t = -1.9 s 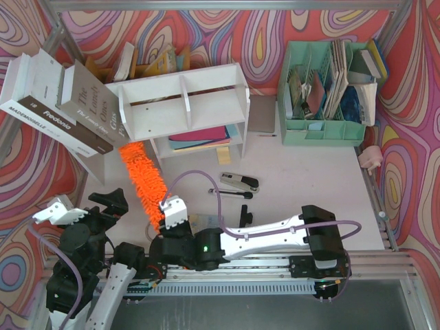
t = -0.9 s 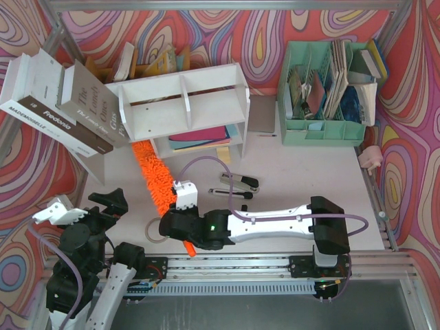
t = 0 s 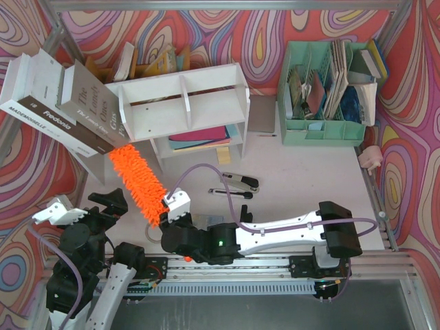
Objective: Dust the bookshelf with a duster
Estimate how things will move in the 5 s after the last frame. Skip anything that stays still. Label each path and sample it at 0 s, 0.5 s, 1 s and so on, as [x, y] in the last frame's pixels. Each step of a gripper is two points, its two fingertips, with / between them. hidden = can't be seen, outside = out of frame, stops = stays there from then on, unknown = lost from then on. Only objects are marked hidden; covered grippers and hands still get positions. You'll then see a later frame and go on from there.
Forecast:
orange duster: [143, 187] [134, 190] [156, 176] [147, 188] [159, 184] [156, 178] [145, 183] [131, 189] [138, 198] stops
robot's right gripper: [161, 224]/[167, 220] [158, 228]/[164, 224] [171, 218]/[178, 216] [167, 228]/[173, 224] [175, 224]/[181, 222] [168, 223]/[174, 221] [166, 225]/[172, 222] [156, 230]/[162, 225] [164, 231]/[170, 227] [164, 233]/[170, 228] [170, 233]/[175, 228]

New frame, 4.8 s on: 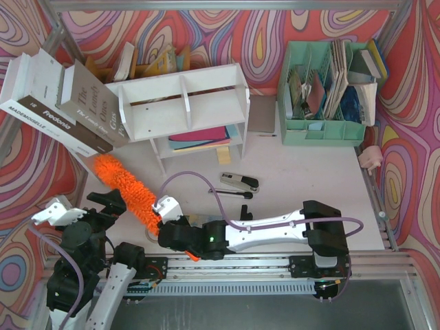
orange duster: [137, 199] [139, 196] [132, 186] [139, 194] [139, 193] [138, 193] [137, 194] [139, 197] [141, 200] [154, 185] [161, 182]
robot's right gripper: [166, 233]/[172, 229] [167, 228]/[172, 224] [161, 222]/[166, 217] [166, 227]/[171, 223] [160, 216]/[165, 211] [165, 225]/[170, 221] [165, 225]/[170, 220] [170, 230]/[175, 225] [174, 234]/[179, 229] [175, 220]/[180, 216] [185, 219]/[191, 215]

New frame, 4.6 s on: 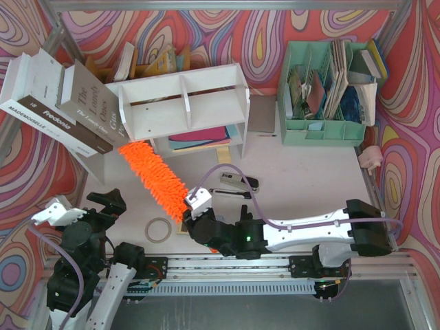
orange duster: [159, 181] [161, 182] [164, 182] [173, 189] [200, 187] [206, 172] [195, 157] [179, 153] [185, 156] [193, 161] [183, 148]
robot's right gripper: [183, 218]/[189, 214] [179, 222]/[184, 218] [191, 219]/[196, 215] [202, 229]/[207, 224] [246, 229]/[251, 224] [249, 216]/[254, 211] [226, 200]/[233, 196] [206, 190]/[212, 185] [218, 193]/[224, 188] [233, 198]/[238, 192] [218, 184]/[223, 179]

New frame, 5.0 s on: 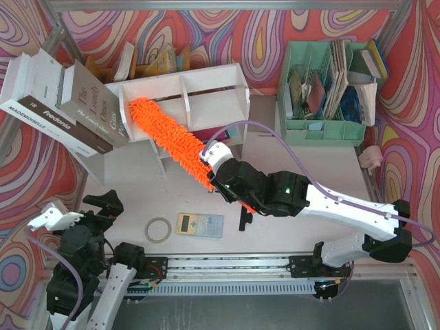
orange duster: [183, 148] [195, 155] [210, 118] [160, 108] [180, 102] [223, 95] [252, 102] [255, 131] [258, 157] [260, 139] [261, 136]
robot's right gripper: [218, 184]/[223, 178] [230, 189]/[235, 183] [261, 172]/[267, 167] [195, 158]/[201, 153] [206, 138]/[212, 134] [249, 134]/[256, 132] [269, 143]/[276, 142] [271, 164]/[278, 162] [269, 201]/[275, 200] [271, 174]/[278, 173] [269, 184]/[275, 183]

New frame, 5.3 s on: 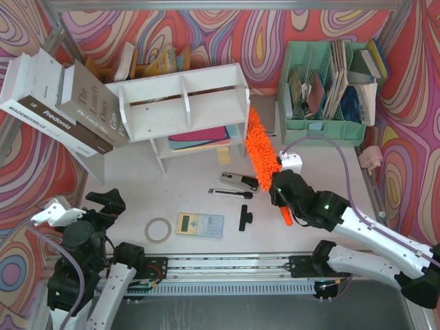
orange duster: [261, 149] [274, 91] [223, 121] [189, 142] [183, 148] [177, 155] [166, 162] [155, 173] [152, 184] [155, 192] [156, 196]
robot's left gripper: [96, 207]/[114, 190] [112, 177]/[130, 160] [125, 140]/[137, 125] [156, 129]/[169, 117] [164, 133]/[166, 132] [169, 139]/[170, 138] [150, 154]/[152, 151] [138, 165]/[139, 163] [137, 180]/[137, 178] [141, 189]/[142, 187] [138, 192]/[139, 190]
robot's right gripper: [271, 190]/[277, 189] [283, 154]/[289, 152] [255, 176]/[259, 170] [246, 189]/[249, 182] [248, 192]/[250, 185] [253, 191]/[263, 173] [261, 175]/[282, 155] [262, 169]/[286, 151] [256, 170]/[280, 151] [252, 170]/[275, 152] [250, 171]/[272, 153]

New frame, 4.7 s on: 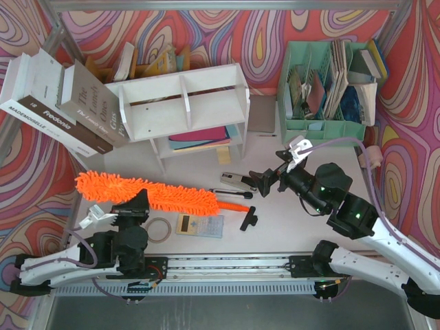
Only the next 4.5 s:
robot's left gripper: [143, 191]/[145, 189] [139, 196]/[140, 193] [135, 199]/[135, 197] [138, 202]/[141, 197] [131, 203]/[144, 183] [126, 199]/[143, 180] [136, 181]/[161, 169] [138, 170]/[166, 164] [133, 170]/[160, 165] [127, 178]/[151, 172]
robot's right gripper: [251, 171]/[274, 153] [250, 171]/[272, 154] [249, 175]/[271, 158] [244, 173]/[267, 160] [243, 171]/[267, 164] [244, 166]/[269, 160] [247, 161]/[272, 157] [257, 152]/[283, 151] [268, 145]/[292, 148] [273, 150]/[296, 154]

